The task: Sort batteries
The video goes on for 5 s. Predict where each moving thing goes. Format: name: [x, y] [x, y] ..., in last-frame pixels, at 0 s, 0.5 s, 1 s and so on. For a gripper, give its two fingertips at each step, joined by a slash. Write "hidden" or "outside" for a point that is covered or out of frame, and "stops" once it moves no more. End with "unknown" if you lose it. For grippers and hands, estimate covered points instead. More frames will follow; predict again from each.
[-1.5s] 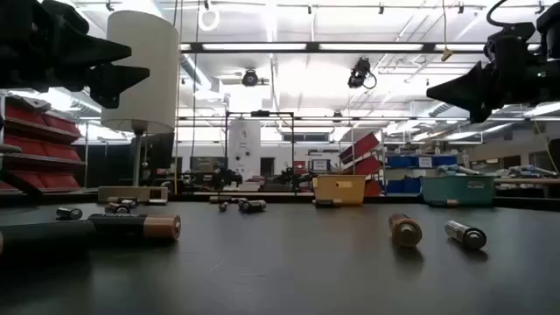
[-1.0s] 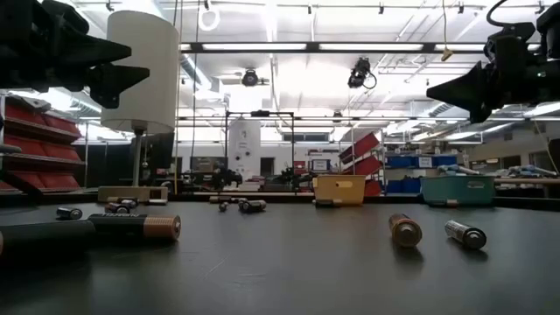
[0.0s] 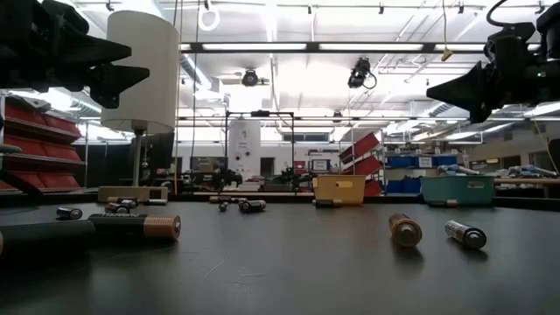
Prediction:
left gripper: [131, 52]/[150, 73] [135, 44]/[147, 59] [139, 37]/[145, 46] [143, 30]/[143, 32] [141, 31]/[140, 33] [137, 30]/[136, 31] [128, 18]/[127, 20] [127, 18]/[126, 20] [126, 24]/[125, 26] [125, 29]/[124, 32] [123, 35]/[123, 38]
right gripper: [426, 91]/[427, 95] [426, 91]/[427, 95] [426, 90]/[427, 95] [426, 90]/[427, 94] [434, 46]/[434, 50] [427, 54]/[427, 57] [421, 55]/[421, 59] [413, 68]/[413, 71] outside outside outside

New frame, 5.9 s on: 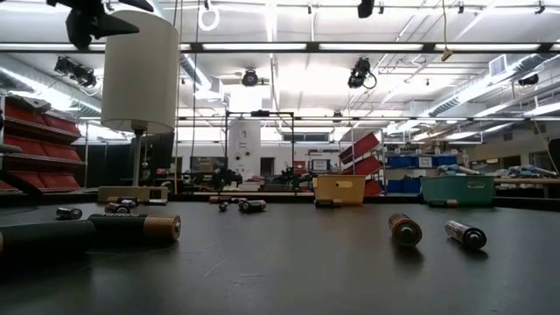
black cylindrical battery: [253, 207] [253, 207] [253, 207] [253, 207] [253, 207] [253, 207] [252, 207] [254, 207] [261, 194] [296, 152] [326, 143]
small silver battery: [223, 207] [223, 207] [223, 207] [223, 207] [223, 207] [222, 206] [215, 206] [199, 206] [180, 206] [170, 206] [168, 206]
left gripper: [139, 31]/[154, 10] [149, 43]/[162, 28] [162, 97]/[171, 84] [212, 124]/[217, 109] [246, 166]/[256, 157] [258, 193]/[270, 190] [255, 206]/[265, 202] [255, 211]/[263, 208] [262, 199]/[269, 196] [298, 154]/[304, 150] [329, 144]/[335, 140]
right gripper: outside [323, 5]/[327, 8] [332, 25]/[337, 34] [344, 27]/[348, 36] [354, 32]/[357, 41] [359, 32]/[361, 40] [361, 27]/[362, 37] [361, 25]/[363, 36] [361, 26]/[363, 37] [365, 23]/[367, 34] [368, 22]/[371, 32]

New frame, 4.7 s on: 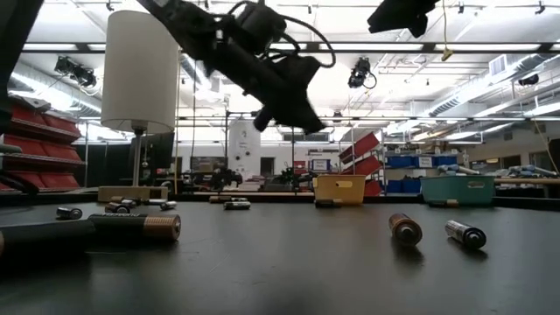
black cylindrical battery: [316, 129] [333, 152] hidden hidden hidden hidden hidden hidden hidden hidden hidden
silver and black battery: [236, 206] [236, 206] [236, 206] [236, 206] [236, 206] [236, 206] [236, 206] [236, 206] [242, 205] [253, 205] [266, 205]
left gripper: [319, 130]/[325, 126] [335, 154]/[341, 150] [335, 166]/[345, 160] [342, 155]/[348, 150] [300, 142]/[305, 138] [246, 129]/[250, 125] [206, 110]/[211, 105] [190, 91]/[194, 84] [187, 85]/[192, 77] stops
right gripper: [367, 21]/[370, 31] [368, 22]/[372, 33] [371, 18]/[375, 28] [376, 10]/[380, 21] [368, 49]/[372, 56] [357, 98]/[361, 102] [295, 137]/[301, 142] [242, 162]/[248, 168] [231, 179]/[237, 182] [231, 192]/[236, 195] [246, 200]/[251, 202]

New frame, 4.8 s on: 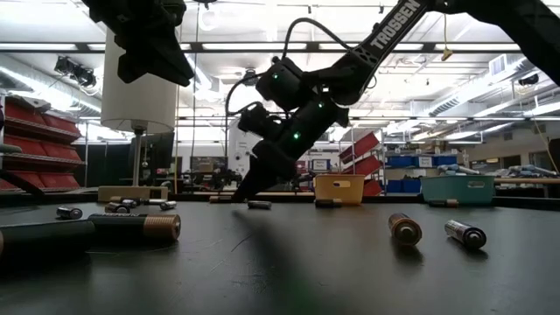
silver and black battery: [259, 205] [277, 206] [285, 206] [285, 206] [285, 206] [293, 206] [298, 206] [300, 206] [302, 206] stops
right gripper: [230, 199]/[235, 202] [269, 201]/[274, 203] [270, 168]/[274, 171] [283, 198]/[280, 193] [280, 201]/[276, 197] [280, 207]/[275, 202] [277, 198]/[274, 194] [295, 188]/[292, 186] [305, 210]/[302, 206] [306, 210]/[304, 206] [305, 192]/[303, 188]

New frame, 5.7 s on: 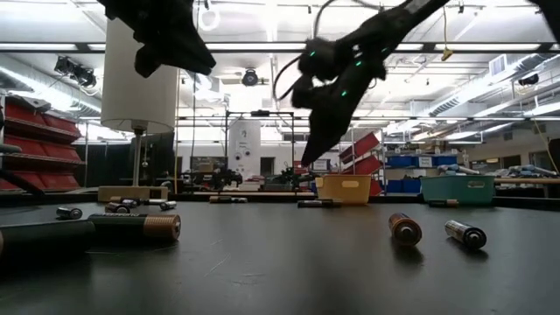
silver and black battery: [310, 204] [310, 204] [307, 204] [306, 204] [308, 204] [310, 204] [309, 205] [312, 205] [325, 204] stops
left gripper: [209, 74]/[216, 64] [207, 73]/[213, 61] [204, 76]/[211, 66] [202, 78]/[209, 67] [201, 79]/[208, 68] [201, 79]/[208, 68] [201, 79]/[208, 68] [202, 80]/[209, 69] [202, 79]/[209, 68] [202, 79]/[209, 68] [209, 86]/[216, 76]
right gripper: [304, 167]/[301, 164] [304, 204]/[301, 201] [302, 202]/[300, 199] [297, 195]/[294, 192] [301, 206]/[296, 203] [303, 209]/[298, 207] [310, 190]/[307, 186] [304, 186]/[301, 183] [310, 208]/[305, 205] [309, 207]/[305, 205] [303, 132]/[299, 128]

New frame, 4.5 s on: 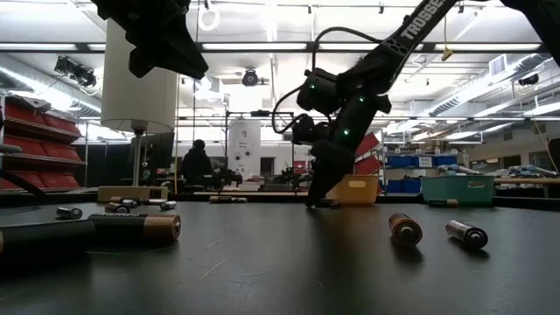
left gripper: [202, 79]/[209, 68] [209, 86]/[216, 76] [228, 113]/[236, 104] [223, 147]/[232, 139] [176, 173]/[187, 168] [169, 177]/[180, 172] [173, 175]/[182, 170] [176, 168]/[187, 161] [188, 159]/[198, 151] stops
right gripper: [309, 207]/[305, 205] [303, 132]/[299, 128] [337, 109]/[331, 102] [355, 99]/[349, 89] [350, 100]/[345, 90] [354, 114]/[350, 105] [356, 134]/[352, 128] [341, 170]/[337, 165] [332, 204]/[328, 200] [335, 195]/[324, 191] [333, 205]/[325, 200]

